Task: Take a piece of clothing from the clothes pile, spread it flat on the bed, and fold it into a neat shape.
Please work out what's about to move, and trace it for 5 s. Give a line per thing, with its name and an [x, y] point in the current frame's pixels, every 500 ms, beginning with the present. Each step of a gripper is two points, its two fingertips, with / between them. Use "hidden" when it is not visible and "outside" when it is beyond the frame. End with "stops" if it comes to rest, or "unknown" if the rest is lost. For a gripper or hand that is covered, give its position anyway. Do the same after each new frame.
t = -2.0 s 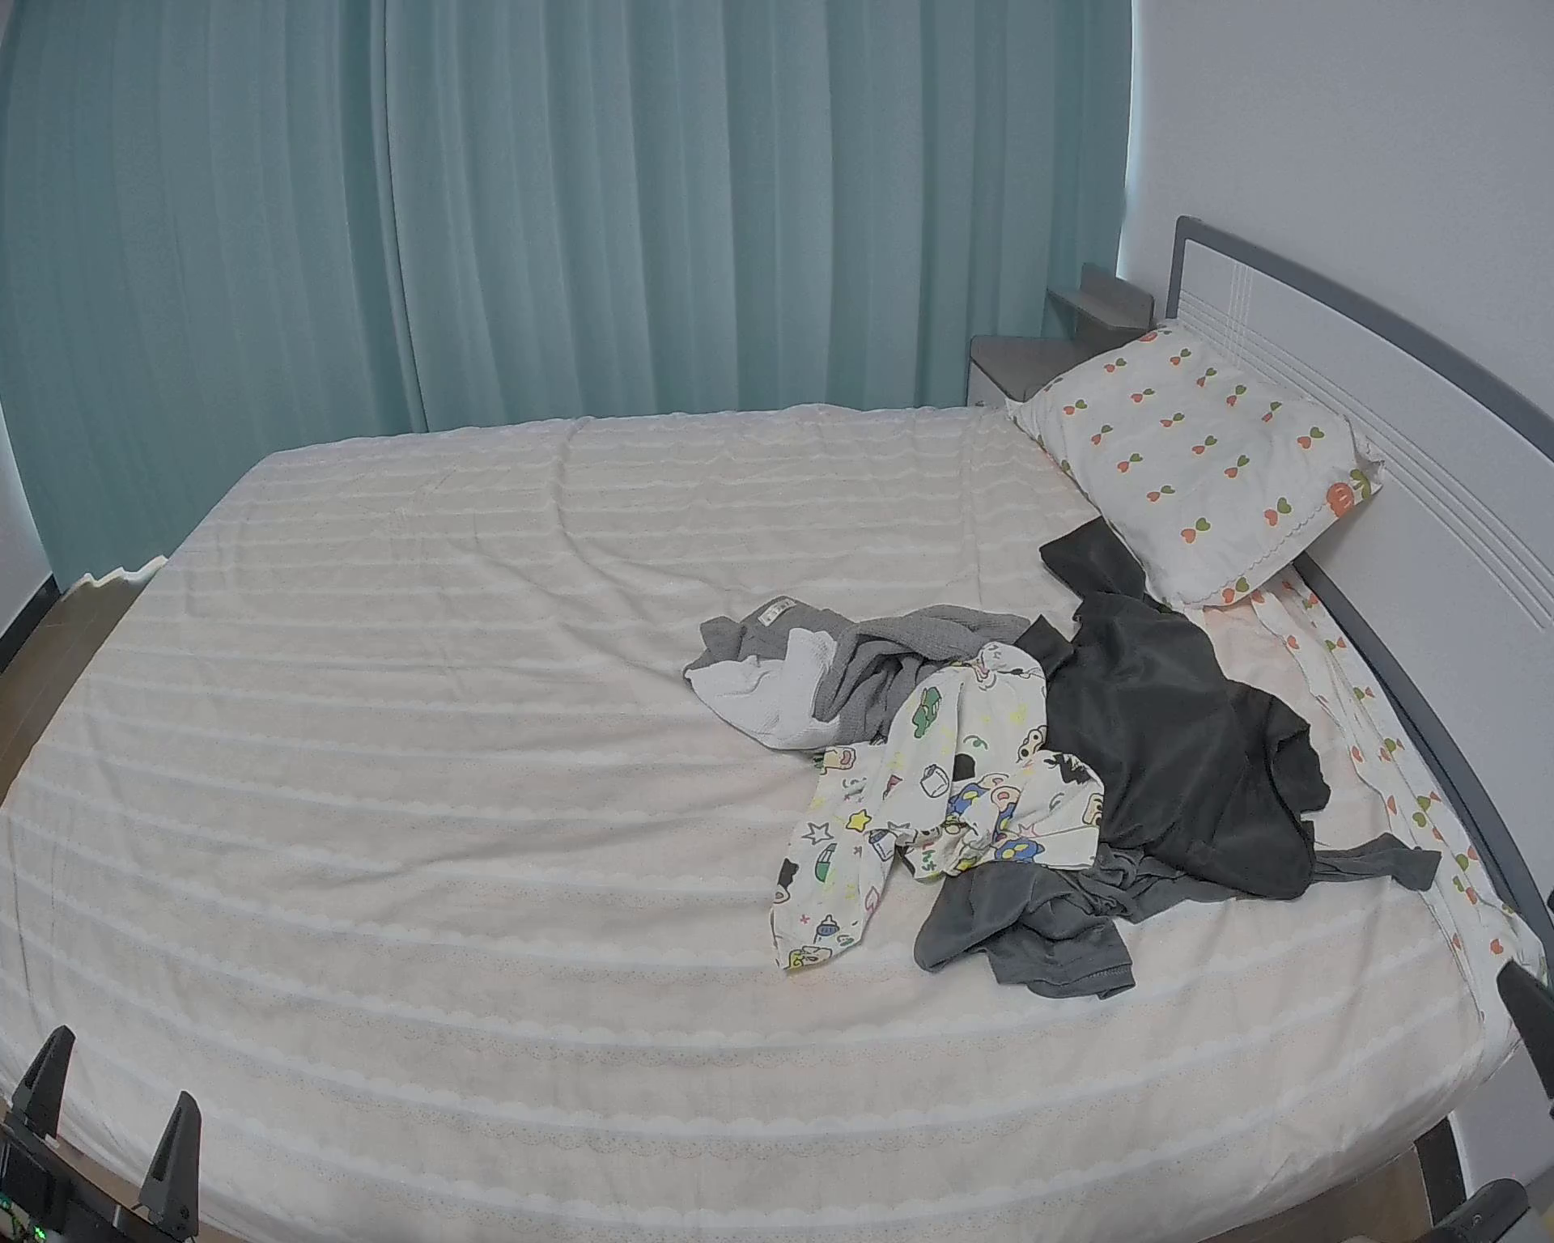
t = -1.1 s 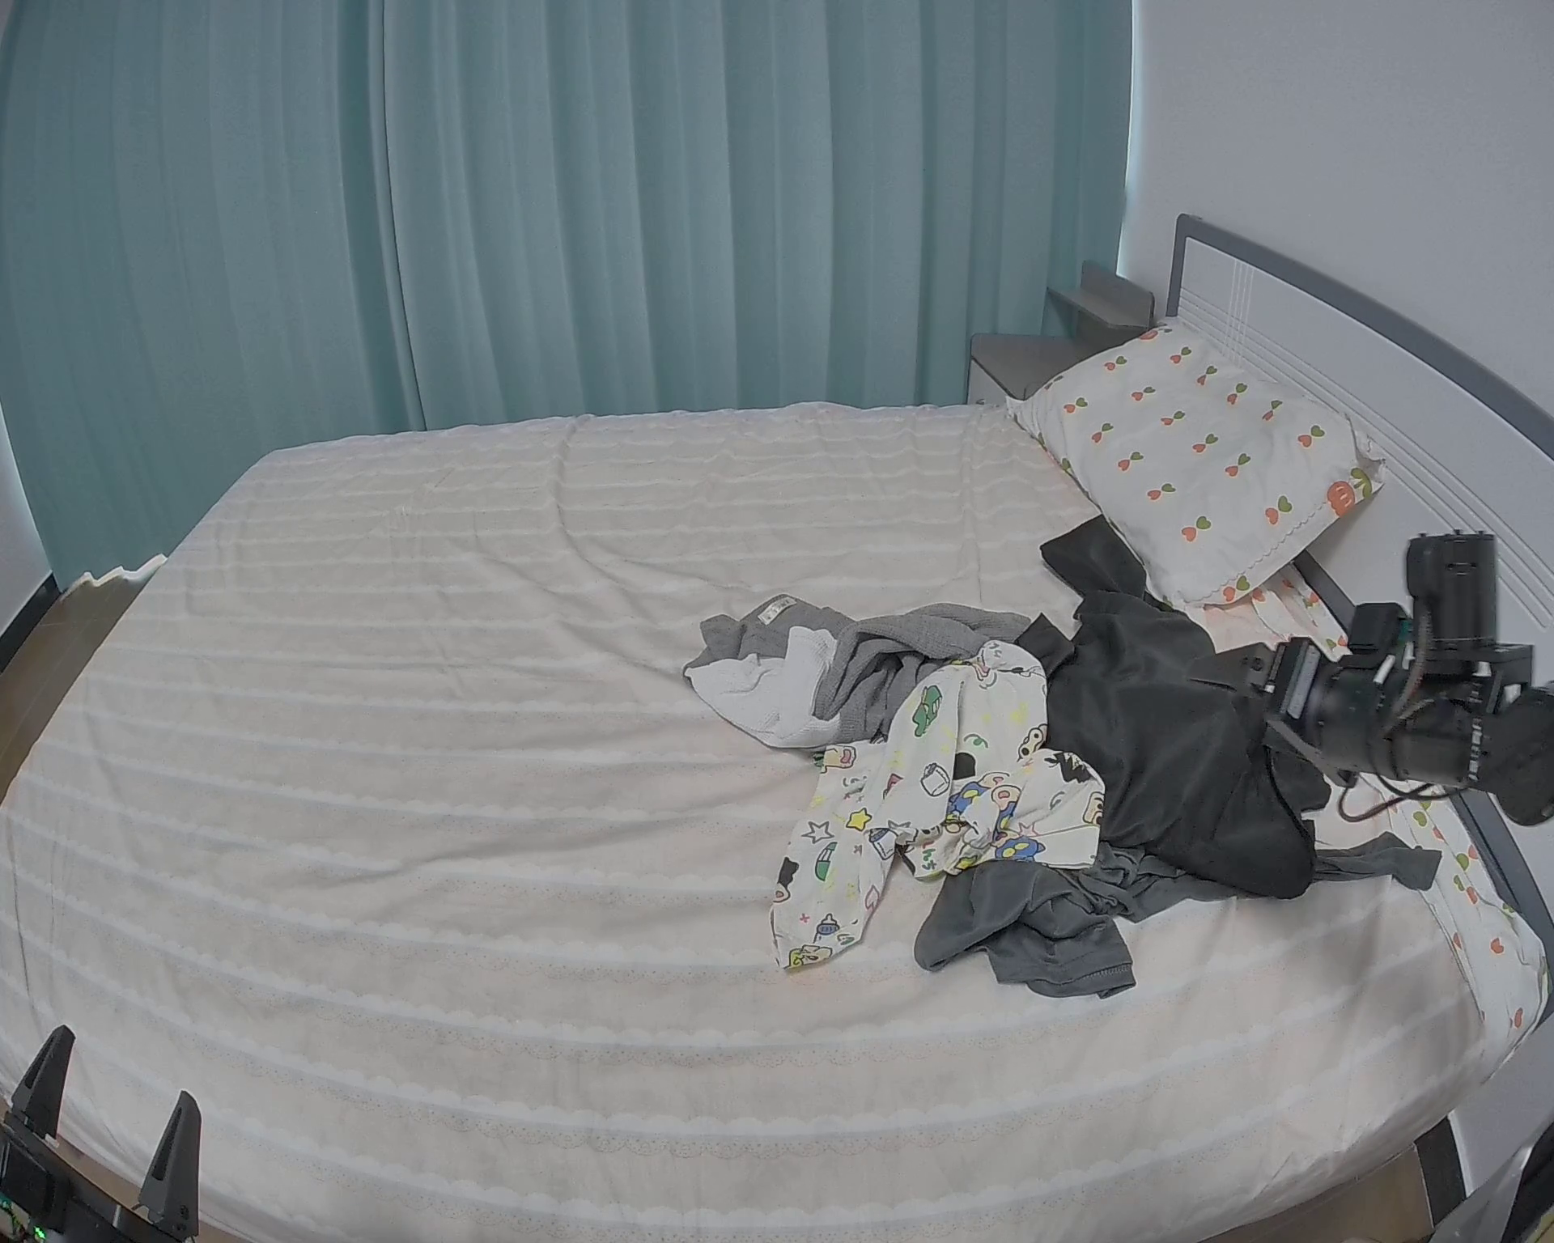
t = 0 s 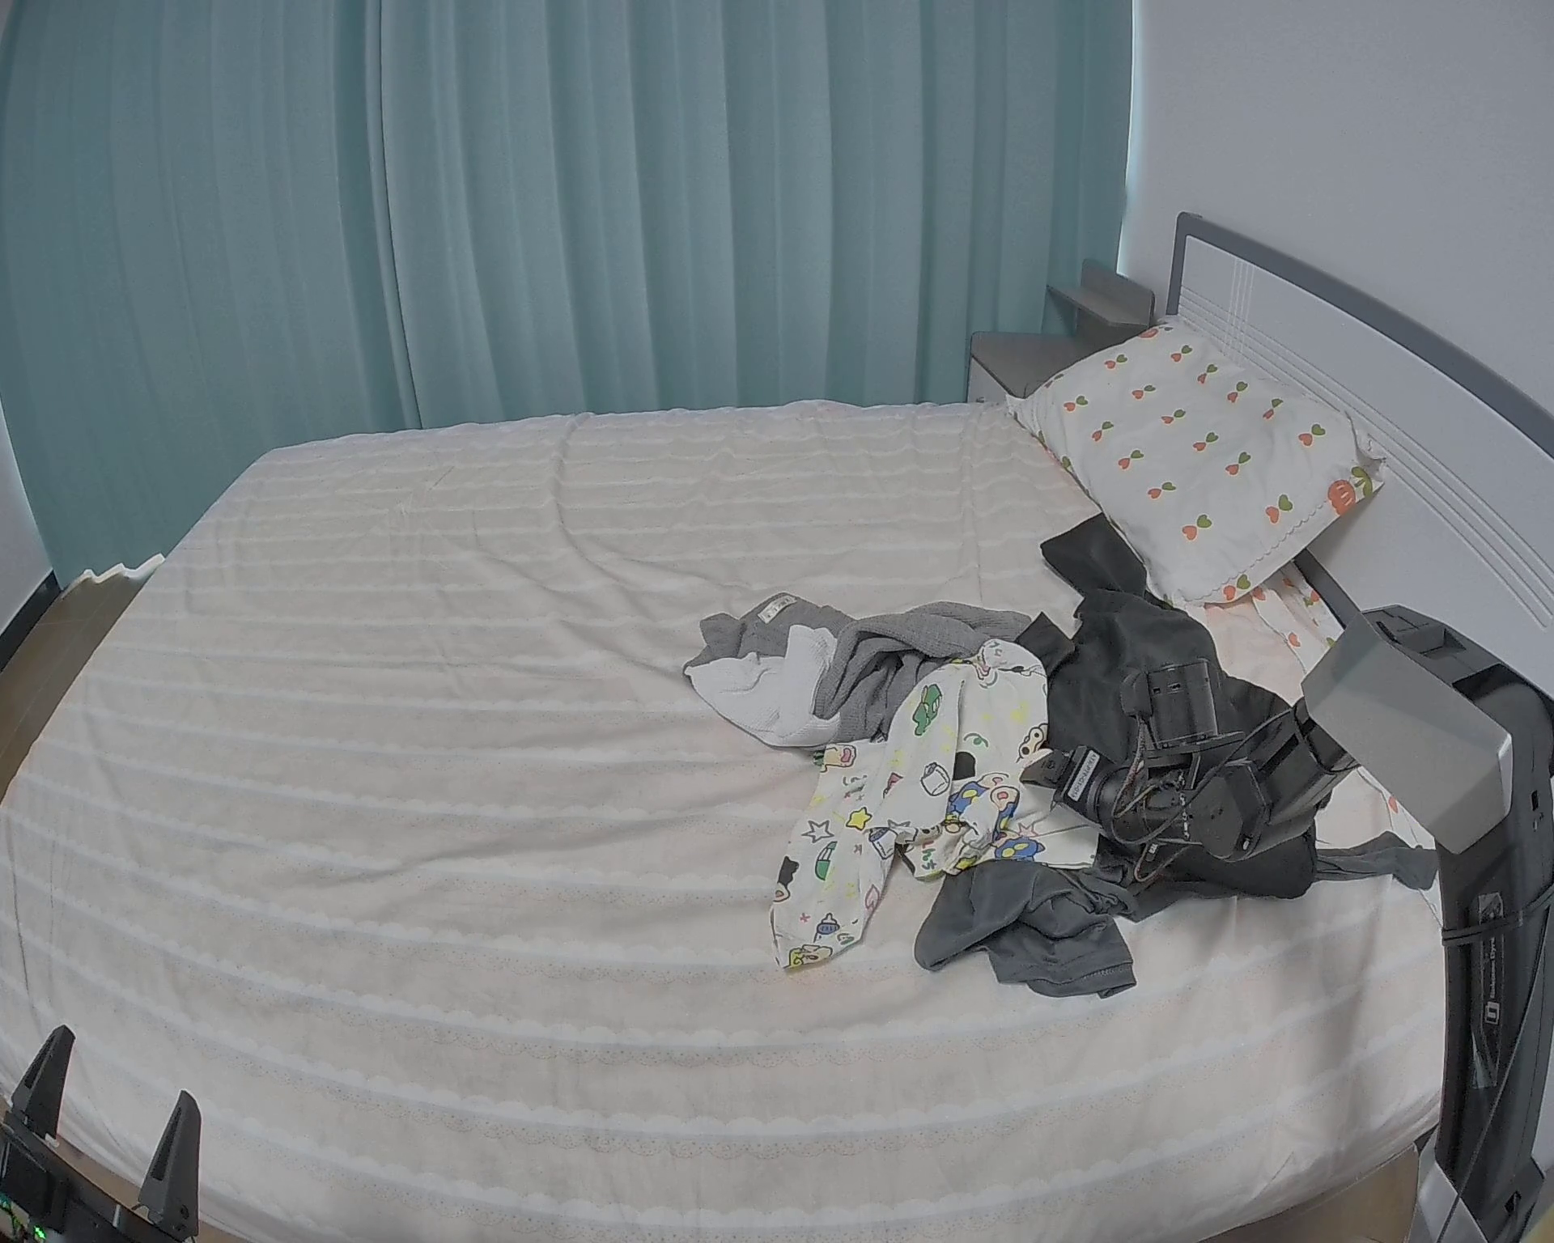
white cartoon-print shirt: [942, 796] [942, 796] [942, 796] [942, 796] [942, 796] [939, 796] [936, 795] [931, 793] [923, 791] [943, 740] [955, 688]
robot's left gripper: [74, 1034]/[187, 1096] [74, 1034]/[187, 1096] [73, 1034]/[186, 1096] [74, 1034]/[187, 1096] [74, 1034]/[187, 1096] [74, 1034]/[187, 1096] [73, 1033]/[188, 1097] [71, 1027]/[184, 1094] [101, 879]/[179, 979] [484, 920]/[598, 1027] [724, 998]/[844, 1080]
robot's right gripper: [1026, 778]/[1102, 830] [1014, 786]/[1094, 837] [993, 785]/[1074, 833] [1003, 777]/[1080, 824] [1038, 801]/[1042, 804] [1044, 773]/[1048, 776] [1048, 757]/[1051, 760] [1041, 719]/[1044, 721] [1012, 634]/[1016, 637] [996, 431]/[1000, 437] [990, 257]/[993, 267]

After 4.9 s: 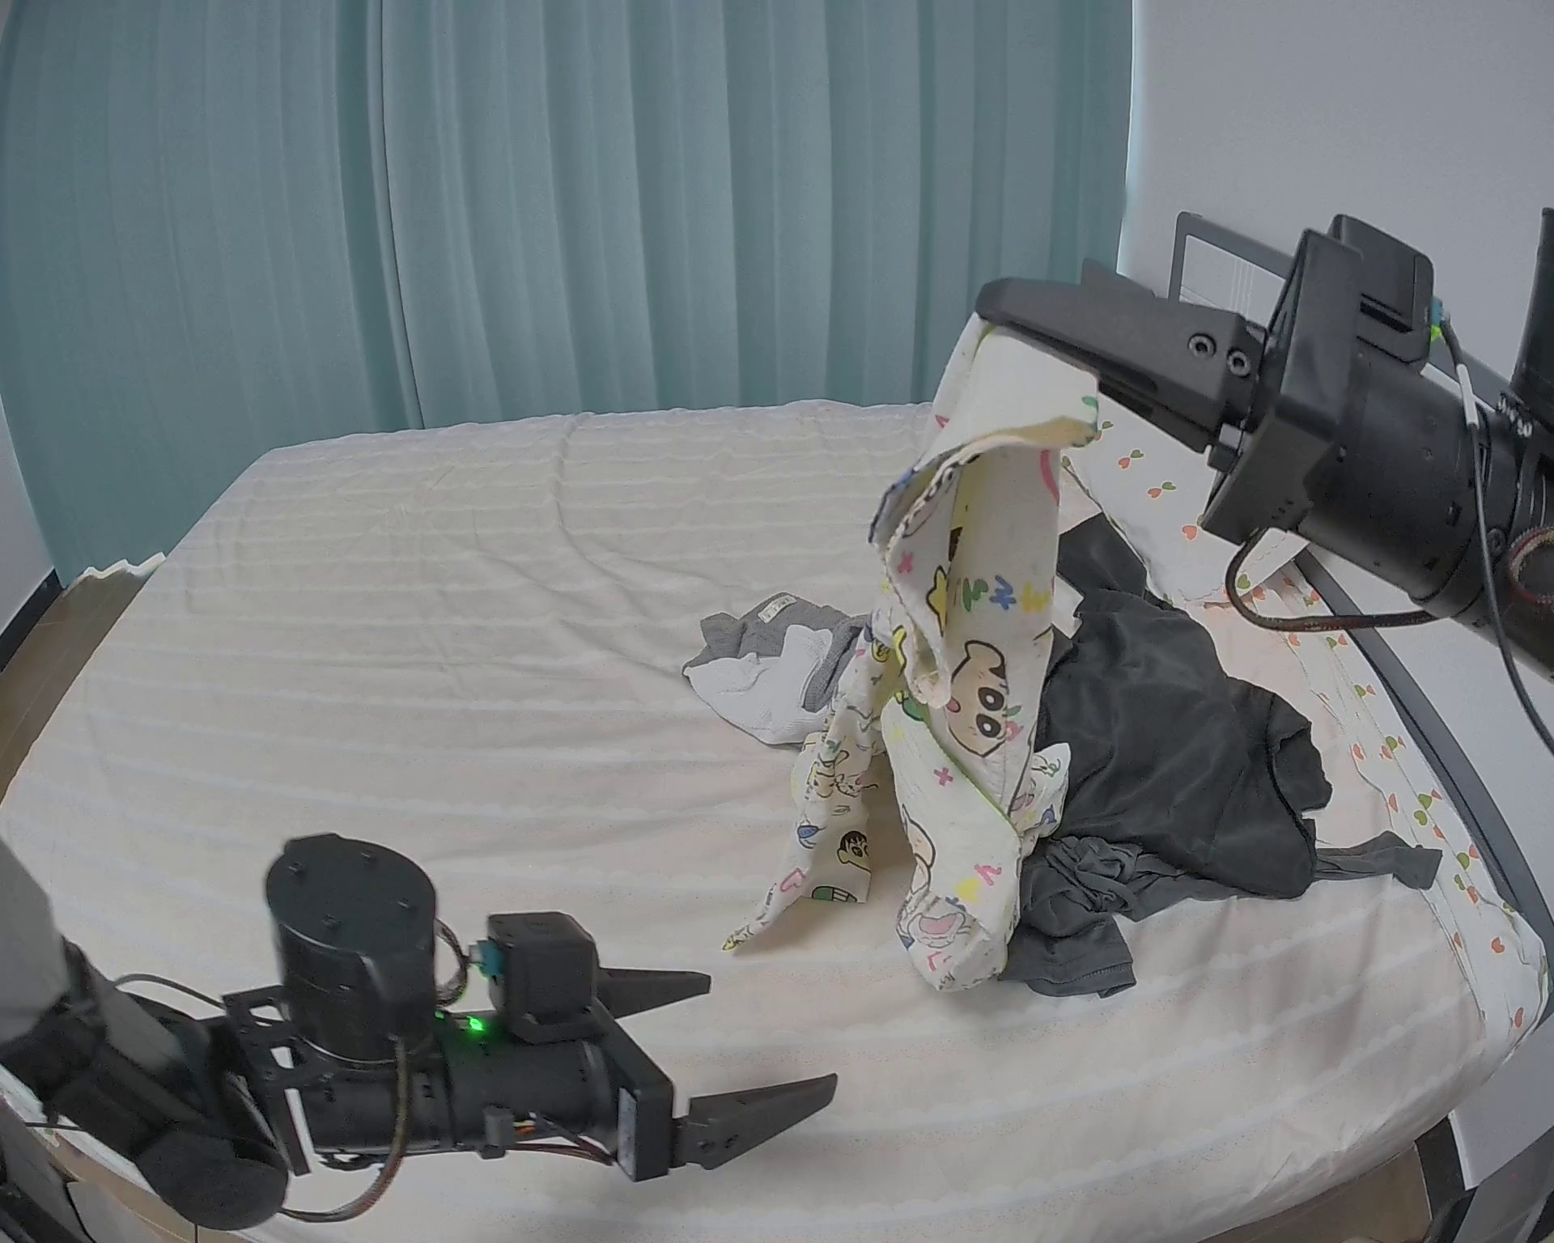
white cartoon-print shirt: [954, 682] [959, 714] [971, 769] [983, 753] [987, 730] [988, 721] [1005, 736] [999, 798] [1008, 828] [1018, 829] [1032, 801]
robot's left gripper: [712, 992]/[833, 1082] [704, 951]/[820, 991] [732, 963]/[839, 998] [764, 959]/[865, 994] [780, 929]/[877, 959] [784, 922]/[875, 949] [815, 888]/[820, 889] [755, 852]/[761, 852] [613, 609]/[619, 607] [590, 585]/[597, 583] [736, 854]/[742, 855]
robot's right gripper: [987, 275]/[989, 285] [1018, 337]/[1020, 347] [1042, 422]/[1043, 431] [1053, 361]/[1053, 372] [1048, 317]/[1047, 330] [1043, 329]/[1041, 343] [1087, 368]/[1085, 381] [1132, 428]/[1131, 438] [1191, 483]/[1192, 490] [1196, 463]/[1198, 468] [1220, 382]/[1220, 390]

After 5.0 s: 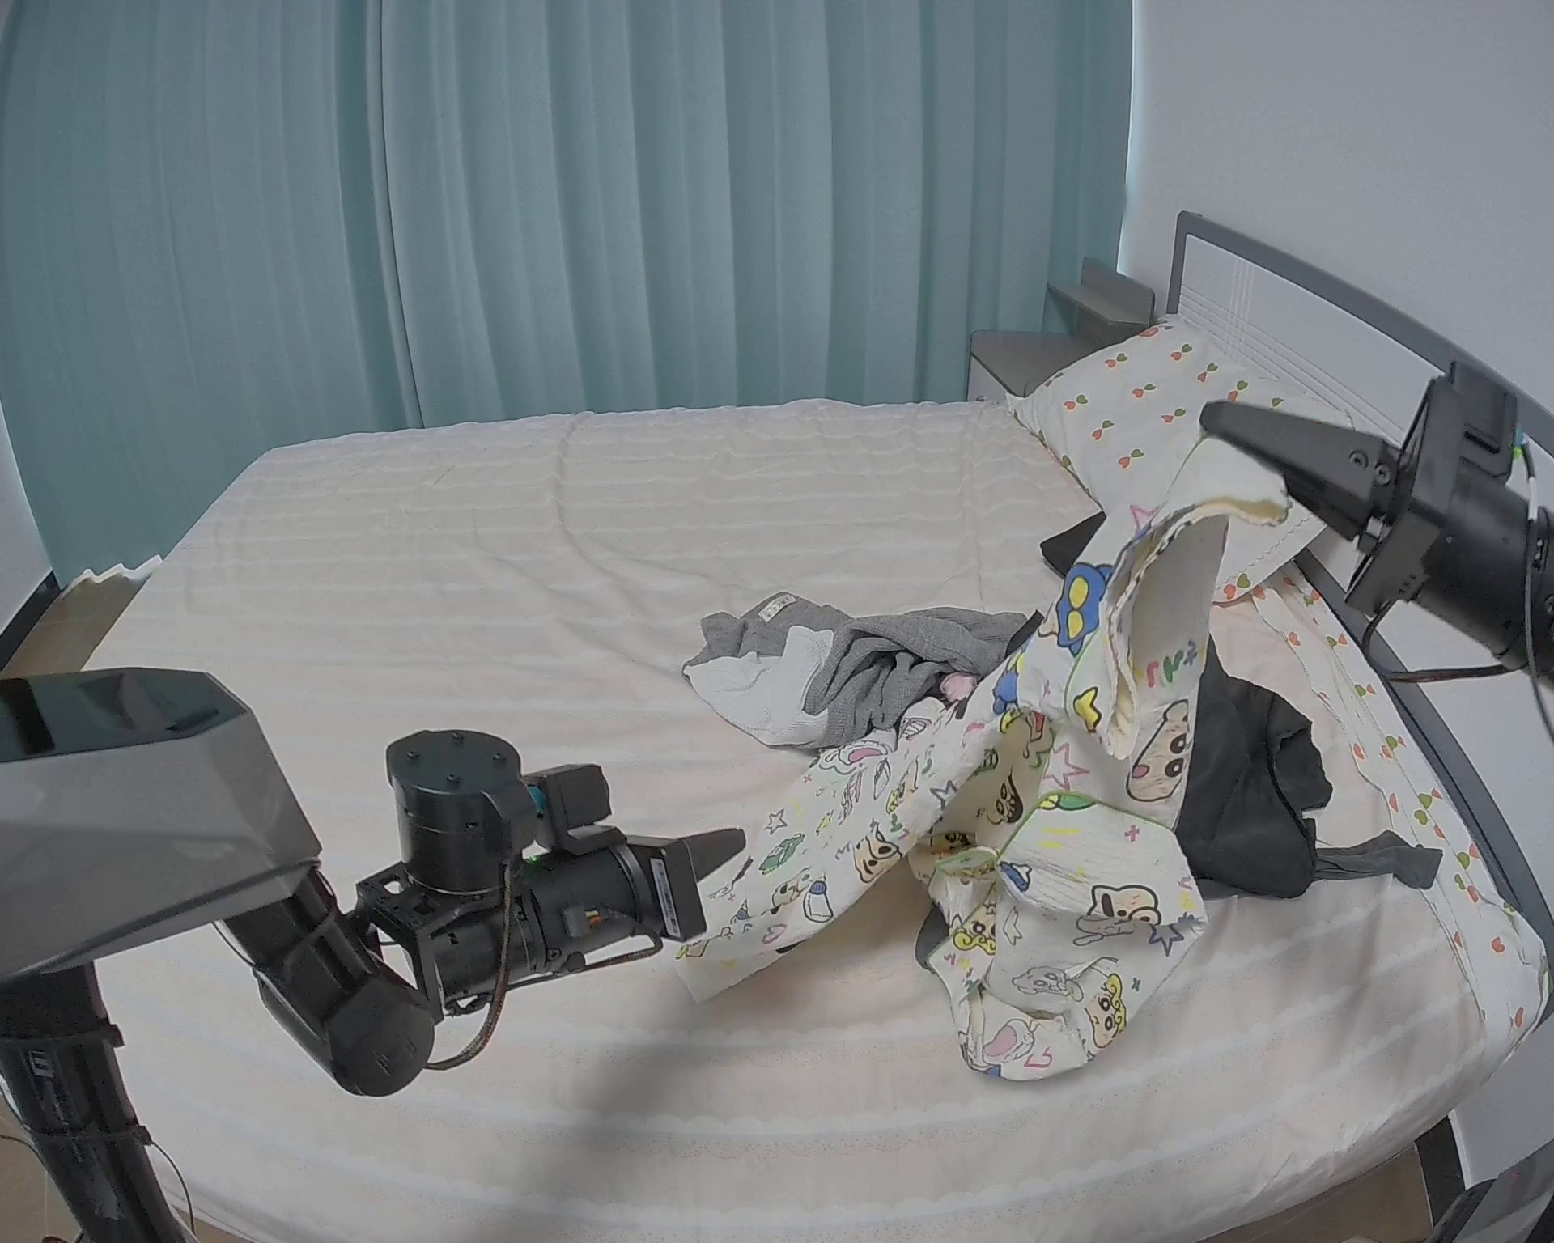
white cartoon-print shirt: [1032, 801] [1059, 757] [1034, 736] [1046, 702] [1049, 704] [1071, 755] [1059, 766] [1046, 777] [1057, 718] [1066, 685] [1070, 689]
robot's left gripper: [736, 854]/[742, 855] [788, 947]/[793, 948] [796, 927]/[891, 957] [804, 892]/[898, 917] [852, 905]/[886, 912] [786, 884]/[791, 884] [590, 614]/[596, 612] [513, 553]/[519, 551] [735, 837]/[741, 838] [767, 906]/[837, 920] [801, 915]/[900, 940]
robot's right gripper: [1220, 382]/[1220, 390] [1232, 348]/[1230, 357] [1193, 322]/[1190, 333] [1183, 272]/[1180, 284] [1188, 288]/[1185, 301] [1217, 351]/[1215, 361] [1237, 374]/[1237, 382] [1196, 338]/[1196, 346] [1195, 289]/[1193, 299] [1220, 222]/[1217, 234] [1202, 216]/[1198, 229]

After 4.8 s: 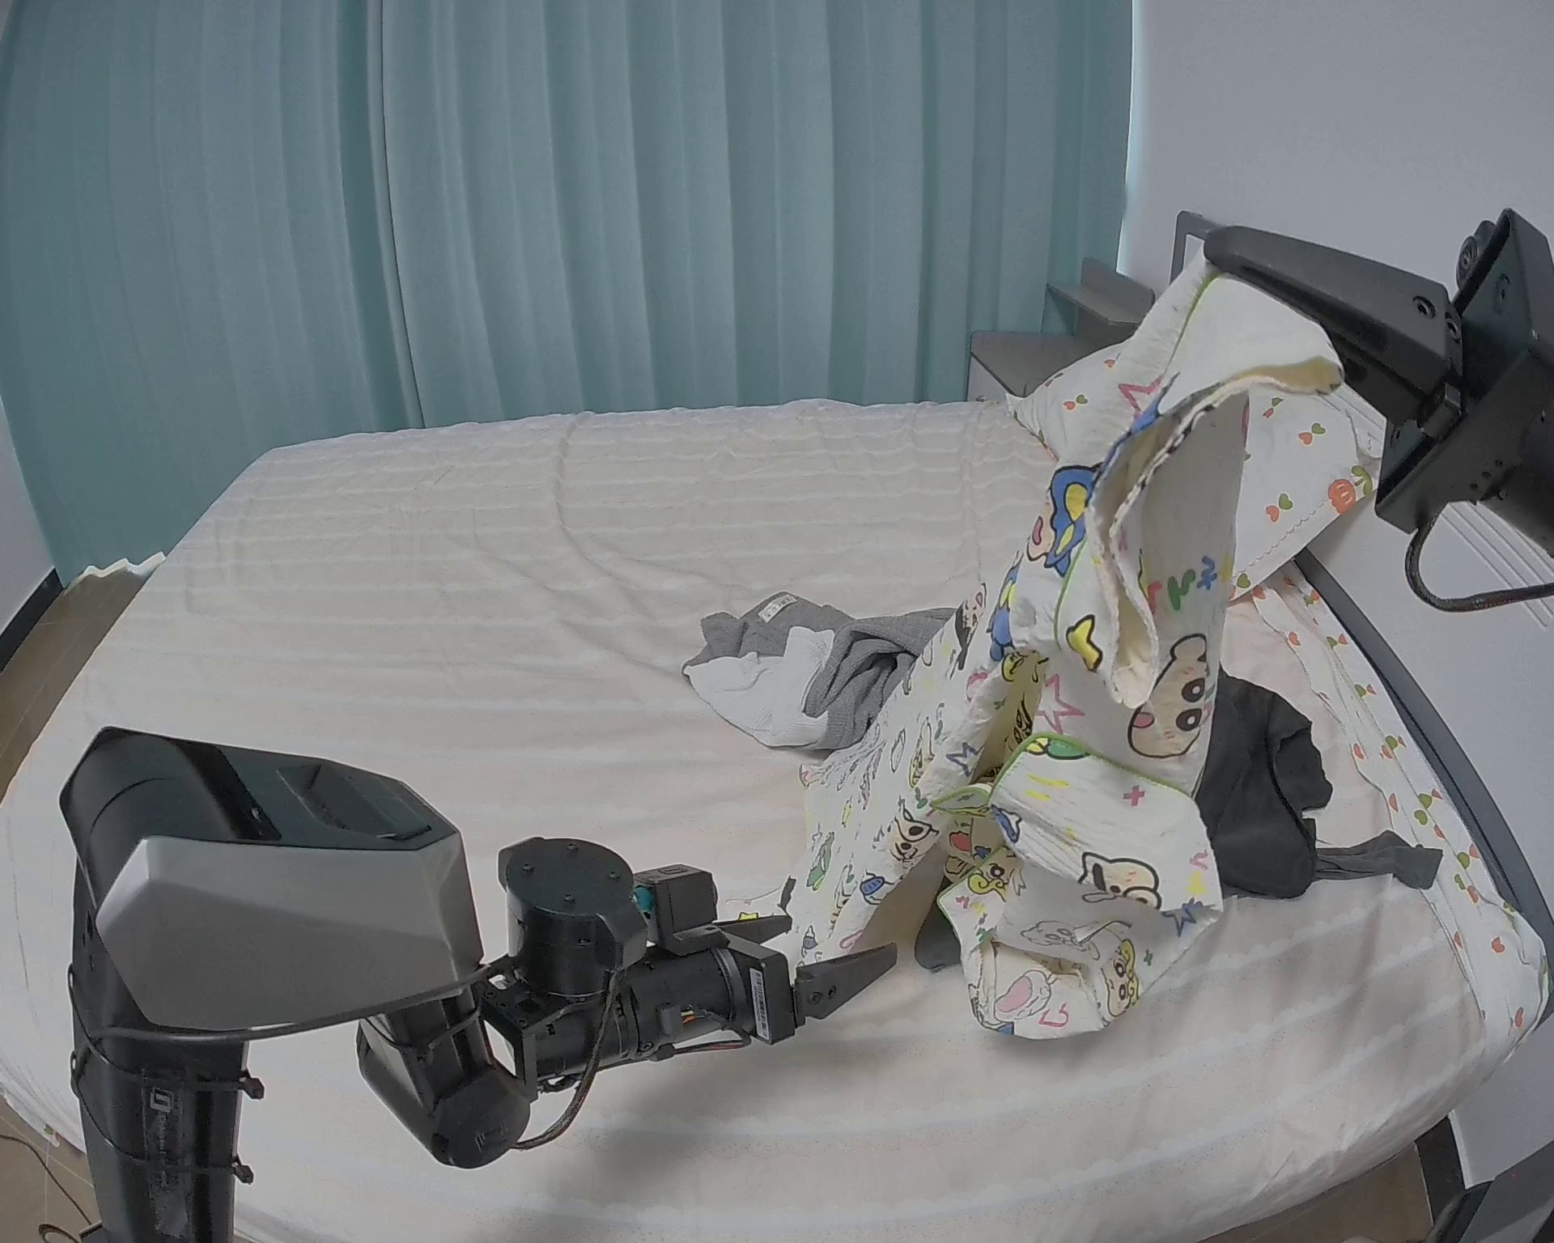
white cartoon-print shirt: [1071, 689] [1070, 689] [1069, 689] [1071, 719] [1048, 755] [951, 734] [878, 758] [871, 779] [879, 783] [889, 784] [872, 769]
robot's left gripper: [786, 923]/[888, 950] [812, 895]/[909, 914] [820, 915]/[897, 929] [802, 869]/[807, 869] [699, 692]/[704, 691] [561, 538]/[566, 534] [509, 558]/[515, 554] [511, 634]/[516, 632] [500, 638]/[505, 636] [469, 636]/[475, 633] [428, 621]/[433, 618]
robot's right gripper: [1208, 235]/[1205, 247] [1190, 207]/[1186, 221] [1189, 203]/[1185, 217] [1218, 257]/[1215, 269] [1254, 365]/[1253, 374] [1219, 323]/[1220, 331] [1194, 358]/[1194, 365] [1195, 393]/[1195, 400] stops

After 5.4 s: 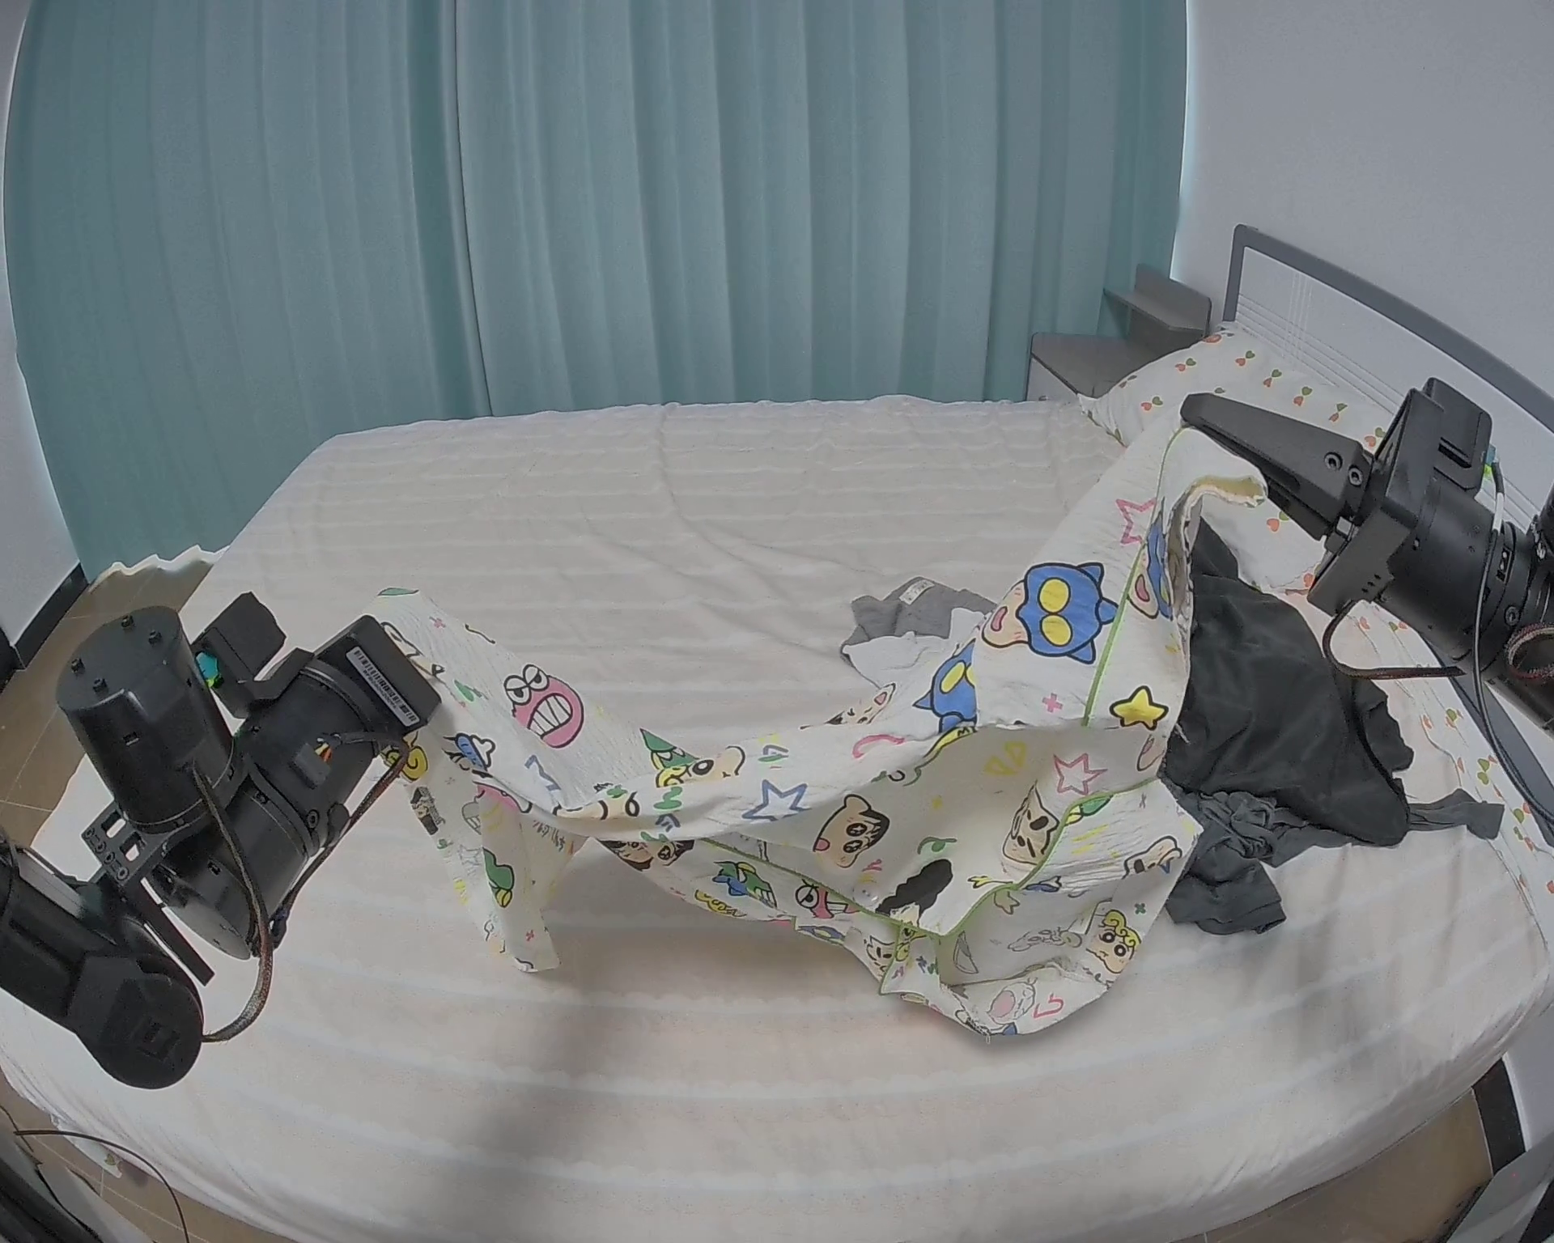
white cartoon-print shirt: [852, 767] [828, 777] [826, 775] [841, 773] [868, 771] [899, 779] [940, 815] [942, 799] [940, 792] [932, 813] [928, 841]
robot's left gripper: [412, 611]/[417, 608] [382, 633]/[387, 630] [368, 627]/[372, 623] [370, 650]/[375, 647] [370, 659]/[374, 656] [333, 652]/[338, 648] [289, 631]/[294, 627] [306, 670]/[310, 667] [286, 658]/[290, 655] [308, 670]/[313, 667] [409, 739]/[414, 736]
robot's right gripper: [1185, 403]/[1184, 410] [1149, 388]/[1148, 395] [1150, 387]/[1148, 395] [1167, 416]/[1166, 423] [1212, 433]/[1210, 440] [1346, 389]/[1339, 397] [1441, 309]/[1432, 318] [1408, 316]/[1401, 324] [1456, 293]/[1447, 301] [1393, 286]/[1387, 294] [1297, 357]/[1294, 364]

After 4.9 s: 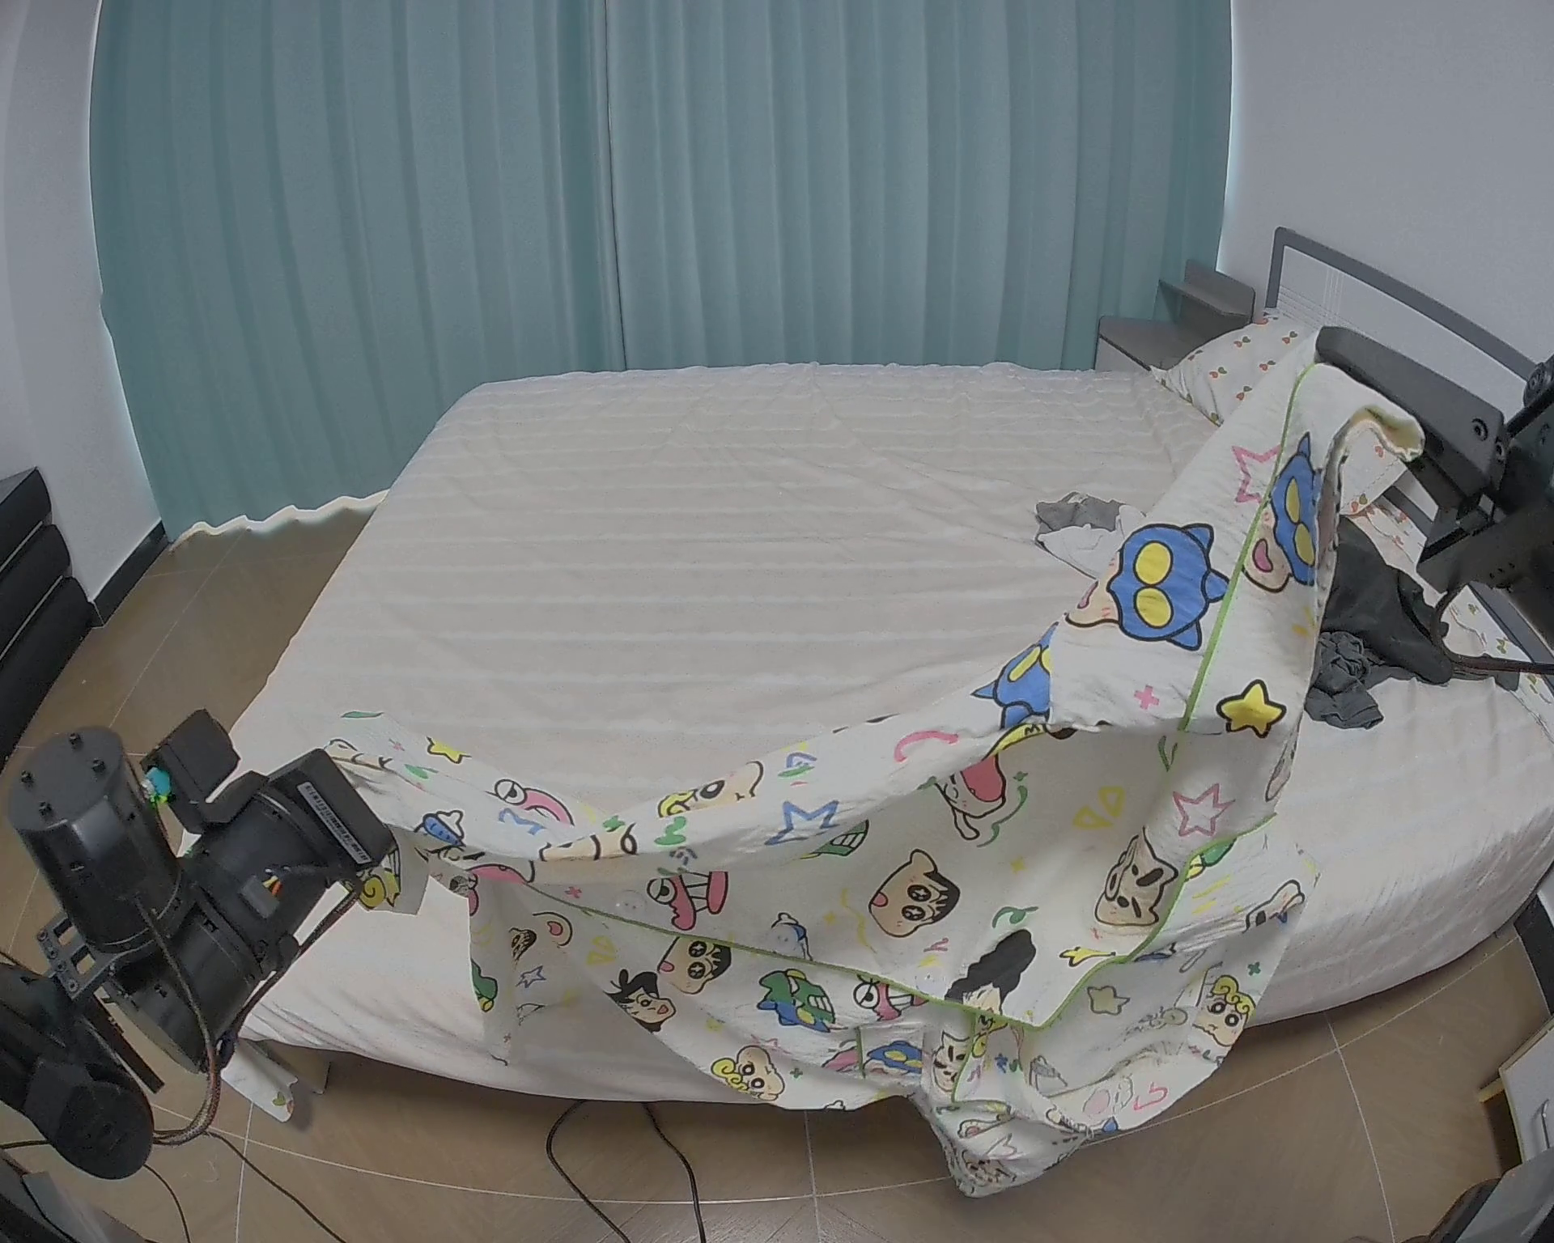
white cartoon-print shirt: [932, 840] [910, 847] [880, 892] [847, 936] [824, 959] [810, 967] [799, 974] stops
robot's left gripper: [390, 735]/[394, 733] [473, 720]/[478, 718] [528, 740]/[533, 738] [573, 760]/[578, 758] [570, 788]/[574, 786] [496, 809]/[581, 771] [449, 809]/[527, 763] [416, 855]/[484, 788] [404, 893]/[455, 805] [403, 906]/[455, 817] [401, 909]/[453, 821]
robot's right gripper: [1315, 341]/[1311, 348] [1246, 369]/[1245, 376] [1166, 402]/[1166, 407] [1082, 497]/[1085, 501] [1029, 569]/[1032, 572] [999, 578]/[1054, 636] [1028, 650]/[1084, 709] [1086, 852]/[1148, 888] [1039, 956]/[1113, 960] [1030, 954]/[1098, 957] [1070, 956]/[1073, 957]

